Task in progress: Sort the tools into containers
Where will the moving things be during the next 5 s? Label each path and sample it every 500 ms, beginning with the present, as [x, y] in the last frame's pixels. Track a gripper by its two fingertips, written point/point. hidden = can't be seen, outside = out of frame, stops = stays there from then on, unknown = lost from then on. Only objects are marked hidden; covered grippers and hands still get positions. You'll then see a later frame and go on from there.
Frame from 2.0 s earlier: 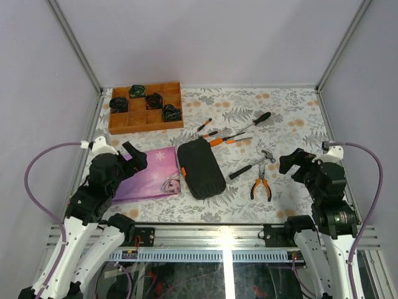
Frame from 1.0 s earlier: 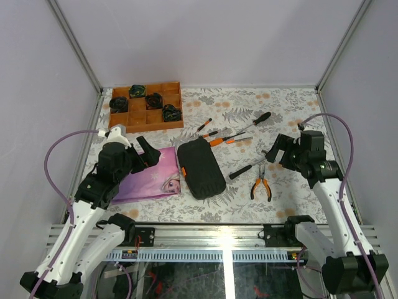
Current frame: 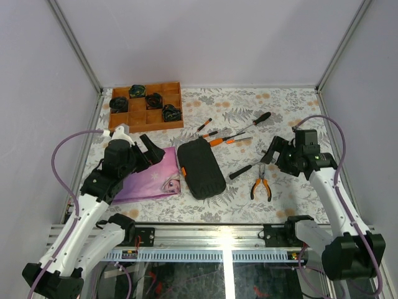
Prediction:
black tool case: [201, 168] [201, 168] [201, 168] [201, 168] [201, 168] [201, 168] [200, 168] [206, 170] [214, 172] [216, 172] [217, 172]
robot's left gripper: [145, 159]/[164, 151] [155, 165]/[172, 156] [155, 163]/[172, 155] [155, 164]/[171, 156] [157, 173]/[172, 165] [157, 172]/[172, 164] [162, 172]/[176, 163] [175, 175]/[188, 166] [179, 175]/[192, 166] [189, 181]/[201, 171] [199, 183]/[209, 173]
robot's right gripper: [262, 160]/[280, 168] [244, 159]/[261, 164] [223, 159]/[240, 161] [207, 160]/[221, 160] [208, 163]/[219, 162] [209, 164]/[218, 163] [209, 162]/[216, 163] [217, 164]/[223, 165] [226, 167]/[233, 169] [230, 166]/[236, 169] [230, 166]/[236, 169]

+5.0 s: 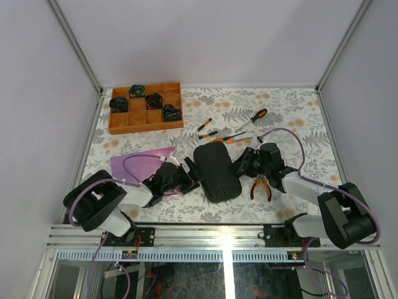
robot's left gripper: [200, 183]/[210, 173] [204, 181]/[212, 172] [205, 180]/[212, 173] [206, 178]/[214, 172] [206, 177]/[214, 171] [204, 178]/[214, 170] [203, 179]/[212, 169] [203, 179]/[211, 170] [201, 175]/[211, 169] [197, 175]/[212, 168] [188, 161]/[205, 155]
robot's right gripper: [230, 166]/[236, 169] [231, 167]/[237, 169] [231, 166]/[240, 170] [229, 171]/[242, 175] [224, 170]/[236, 173] [227, 168]/[236, 172] [228, 168]/[236, 172] [229, 168]/[236, 172] [229, 167]/[236, 171] [228, 167]/[239, 171] [231, 156]/[245, 159]

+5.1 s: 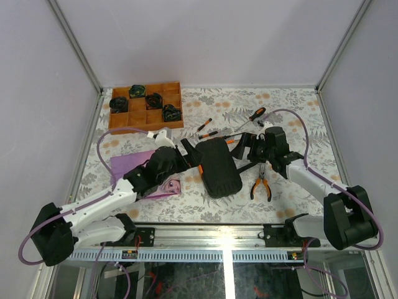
robot's left gripper: [184, 159]/[202, 153] [179, 162]/[198, 157] [184, 168]/[203, 165] [189, 172]/[207, 169] [193, 176]/[208, 169] [198, 175]/[211, 167] [199, 173]/[209, 163] [202, 169]/[211, 160] [204, 166]/[212, 160] stops
robot's right gripper: [231, 153]/[247, 155] [235, 151]/[252, 151] [226, 157]/[240, 158] [223, 160]/[235, 162] [225, 159]/[232, 162] [228, 159]/[234, 162] [230, 158]/[235, 161] stops

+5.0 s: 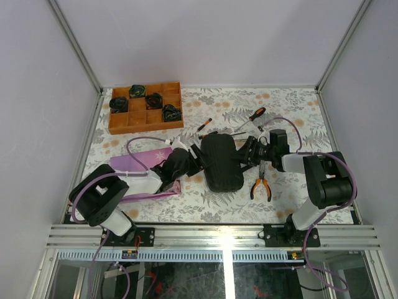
robot's left gripper: [202, 165]/[212, 159] [199, 166]/[208, 161] [199, 167]/[206, 162] [200, 166]/[205, 162] [199, 165]/[204, 162] [189, 172]/[195, 169] [189, 173]/[194, 169] [186, 173]/[193, 169] [188, 168]/[194, 165] [190, 166]/[193, 165] [193, 165]/[196, 163]
robot's right gripper: [232, 158]/[238, 161] [233, 158]/[238, 161] [233, 158]/[238, 161] [233, 158]/[238, 161] [233, 158]/[238, 160] [233, 158]/[238, 160] [234, 157]/[239, 159] [229, 153]/[237, 155] [233, 149]/[247, 148] [230, 155]/[244, 151] [222, 159]/[239, 153]

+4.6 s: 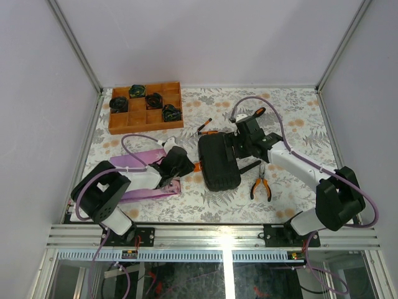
black tool case: [219, 162] [219, 162] [220, 162] [220, 162] [220, 162] [220, 162] [220, 162] [220, 162] [221, 161] [224, 158] [226, 156]
robot's right gripper: [227, 156]/[242, 151] [220, 161]/[237, 153] [210, 166]/[229, 156] [206, 176]/[222, 164] [207, 175]/[224, 163] [213, 164]/[232, 154] [207, 170]/[225, 159] [207, 177]/[224, 165] [209, 174]/[226, 163] [219, 161]/[239, 152] [237, 157]/[255, 154]

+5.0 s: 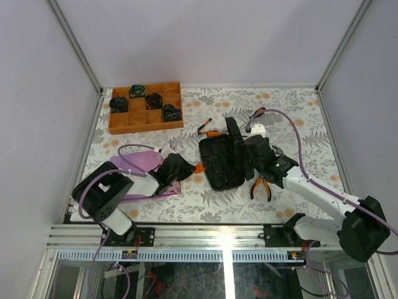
black tool case: [226, 156] [224, 157] [221, 159] [215, 163] [207, 167] [203, 173] stops
purple printed cloth: [146, 175] [146, 175] [141, 176] [134, 175] [117, 176] stops
robot's left gripper: [193, 168]/[193, 167] [186, 170]/[187, 169] [174, 178]/[179, 175] [167, 176]/[174, 171] [149, 179]/[159, 170] [147, 170]/[160, 160] [154, 174]/[166, 167] [163, 178]/[172, 174] [164, 178]/[170, 176] [157, 168]/[170, 163] [152, 167]/[167, 161]
robot's right gripper: [237, 157]/[255, 155] [244, 155]/[254, 154] [239, 163]/[247, 162] [234, 166]/[240, 166] [228, 172]/[233, 172] [220, 177]/[234, 179] [230, 175]/[245, 174] [232, 179]/[242, 178] [230, 179]/[237, 178] [234, 166]/[249, 165] [248, 167]/[266, 169]

